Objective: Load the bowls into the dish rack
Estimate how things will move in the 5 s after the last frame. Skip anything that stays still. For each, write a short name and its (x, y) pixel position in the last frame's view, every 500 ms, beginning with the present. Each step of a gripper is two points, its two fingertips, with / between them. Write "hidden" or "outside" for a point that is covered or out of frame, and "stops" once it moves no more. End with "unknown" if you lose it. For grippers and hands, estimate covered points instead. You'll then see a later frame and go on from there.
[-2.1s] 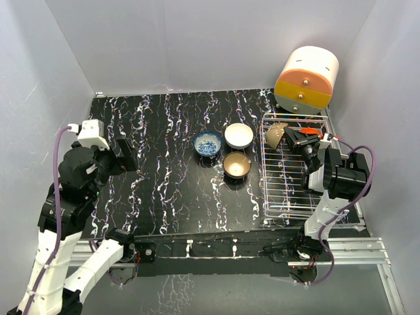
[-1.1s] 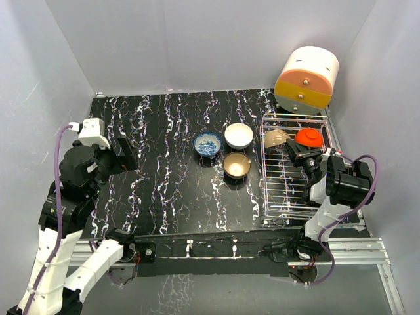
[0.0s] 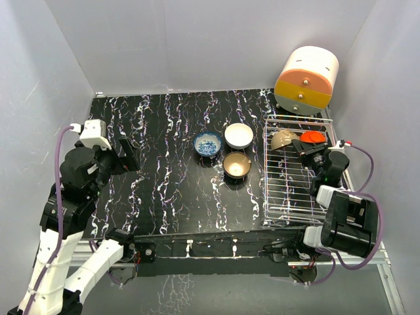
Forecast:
tan bowl: (283, 139) (280, 144) (278, 155) (276, 162) (276, 162) (276, 162) (276, 162) (276, 162) (277, 162) stops
robot's left gripper: (113, 149)/(139, 147) (112, 149)/(138, 147) (112, 151)/(138, 149) (113, 153)/(139, 151) (118, 153)/(143, 151) (126, 152)/(150, 151) (130, 152)/(154, 152) (132, 154)/(155, 154) (132, 154)/(155, 154) (133, 154)/(156, 154) (153, 147)/(173, 149)
robot's right gripper: (294, 142)/(294, 143) (294, 148)/(295, 150) (293, 159)/(294, 163) (298, 144)/(304, 154) (288, 132)/(305, 144) (278, 143)/(300, 151) (279, 152)/(302, 157) (274, 155)/(296, 159) (275, 156)/(290, 158) (287, 159)/(299, 162) (282, 143)/(301, 149)

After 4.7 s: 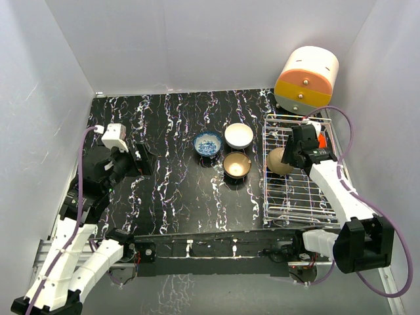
tan bowl: (280, 161) (280, 161) (280, 161) (280, 165) (281, 178) (280, 186) (281, 195) stops
robot's left gripper: (133, 154)/(156, 155) (166, 145)/(184, 148) (165, 145)/(184, 149) (160, 152)/(180, 155) (158, 159)/(178, 162) (154, 163)/(173, 168) (150, 166)/(170, 171) (148, 168)/(168, 173) (150, 166)/(170, 171) (140, 154)/(163, 156) (130, 155)/(154, 155)
robot's right gripper: (288, 159)/(301, 162) (277, 137)/(300, 143) (275, 139)/(296, 144) (272, 151)/(293, 155) (273, 163)/(293, 167) (271, 170)/(291, 176) (268, 176)/(289, 182) (267, 177)/(288, 184) (271, 148)/(294, 153) (228, 137)/(250, 135) (196, 152)/(212, 145)

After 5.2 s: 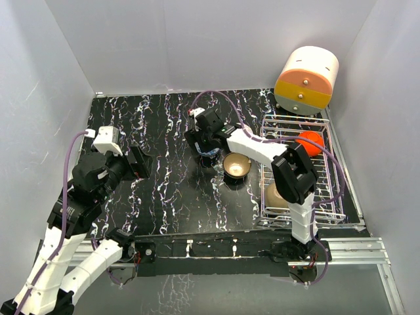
blue and white patterned bowl: (207, 144) hidden (210, 142) (216, 136) (247, 129) (278, 136) (276, 147) (276, 153) stops
robot's right gripper: (193, 153)/(208, 145) (195, 157)/(203, 151) (203, 153)/(204, 152) (194, 154)/(195, 153) (247, 123)/(248, 123) (282, 137)/(282, 138) (279, 140)/(279, 140) (278, 143)/(278, 143) (278, 143)/(278, 144) (279, 143)/(279, 144) (282, 143)/(282, 145)

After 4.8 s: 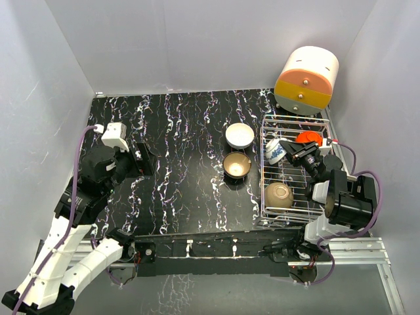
blue and white patterned bowl: (276, 151) (277, 152) (278, 153) (278, 154) (278, 154) (278, 154) (281, 154) (285, 155) (286, 156) (287, 159) (292, 170)
robot's right gripper: (281, 142)/(281, 144) (286, 149)/(287, 156) (287, 152)/(292, 165) (293, 146)/(304, 158) (270, 134)/(290, 139) (273, 145)/(294, 147) (278, 146)/(300, 149) (284, 152)/(306, 157) (270, 136)/(288, 138) (274, 137)/(286, 138) (284, 152)/(289, 153)

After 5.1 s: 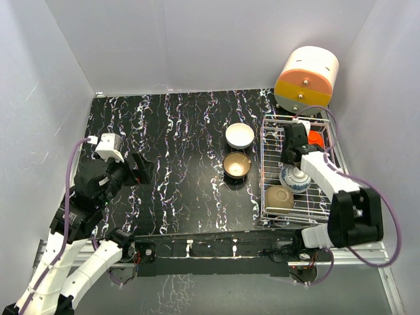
tan bowl: (279, 199) (282, 204) (285, 205) (285, 205) (285, 205) (285, 205) (286, 205) (287, 205) stops
blue and white patterned bowl: (295, 179) (301, 184) (305, 187) (307, 188) (307, 188) (308, 188) (311, 188) (314, 189) stops
robot's left gripper: (131, 161)/(154, 161) (132, 163)/(155, 164) (132, 163)/(155, 164) (132, 163)/(155, 164) (137, 162)/(159, 164) (148, 159)/(169, 162) (148, 156)/(169, 160) (144, 158)/(165, 163) (143, 159)/(164, 163) (138, 155)/(161, 156) (125, 154)/(149, 152)
robot's right gripper: (287, 158)/(293, 159) (285, 152)/(290, 153) (284, 160)/(290, 161) (283, 160)/(290, 161) (284, 165)/(292, 166) (285, 167)/(295, 170) (289, 170)/(301, 175) (290, 176)/(304, 183) (282, 152)/(305, 162) (255, 134)/(279, 137) (223, 133)/(240, 130)

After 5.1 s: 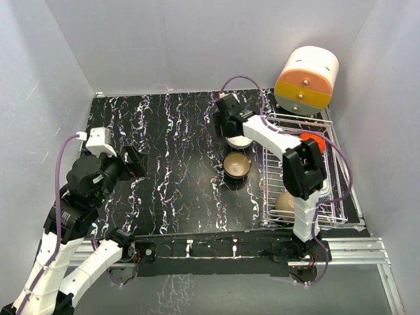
white bowl: (240, 136) (240, 136) (238, 136) (250, 129) (271, 127) (279, 146) (277, 146) (277, 149) (278, 151) (280, 155) (281, 159)
robot's right gripper: (222, 136)/(237, 133) (225, 139)/(235, 136) (228, 139)/(229, 138) (216, 131)/(217, 131) (268, 120)/(269, 121) (276, 136)/(276, 136) (277, 137)/(277, 138) (279, 138)/(278, 139) (279, 141)/(279, 142) (278, 147)/(278, 148) (285, 150)/(285, 154)

